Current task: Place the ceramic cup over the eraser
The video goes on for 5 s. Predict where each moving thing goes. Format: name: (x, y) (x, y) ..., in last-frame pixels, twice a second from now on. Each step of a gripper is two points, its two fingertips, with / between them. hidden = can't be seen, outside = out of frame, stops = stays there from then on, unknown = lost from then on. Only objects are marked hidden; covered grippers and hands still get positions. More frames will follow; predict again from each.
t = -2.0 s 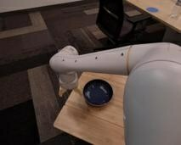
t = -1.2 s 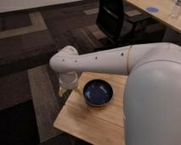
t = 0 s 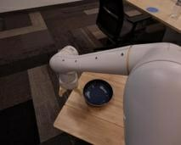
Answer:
robot's right gripper: (64, 95)/(81, 93) (64, 95)/(81, 93) (64, 95)/(81, 93) (64, 95)/(81, 93) (64, 95)/(81, 93) (67, 93)/(85, 92) (83, 83)/(100, 83) (93, 82)/(111, 82) (96, 81)/(114, 81) (117, 78)/(135, 78) (138, 74)/(159, 73)

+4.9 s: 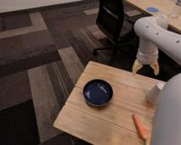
white cup: (156, 93) (156, 93) (156, 93) (156, 93) (156, 93) (156, 93) (156, 93) (156, 93) (157, 90) (156, 83) (154, 79)
robot's right gripper: (138, 74)/(158, 73) (139, 74)/(159, 73) (140, 73)/(159, 73) (146, 77)/(165, 79) (150, 81)/(169, 84) (152, 84)/(171, 88) (152, 86)/(169, 90) (152, 89)/(165, 91) (159, 86)/(160, 86) (158, 79)/(160, 79) (155, 74)/(157, 74)

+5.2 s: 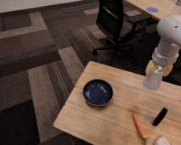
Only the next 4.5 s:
white cup: (154, 78) (155, 85) (164, 98) (168, 108) (166, 114) (162, 116) (159, 118) (158, 119) stops
robot's right gripper: (155, 74)/(157, 74) (156, 79)/(158, 78) (169, 91)/(171, 91) (174, 102)/(176, 102) (170, 106)/(172, 106) (167, 109)/(169, 109) (162, 112)/(164, 111) (161, 114)/(164, 113) (161, 114)/(164, 113) (156, 115)/(169, 113)

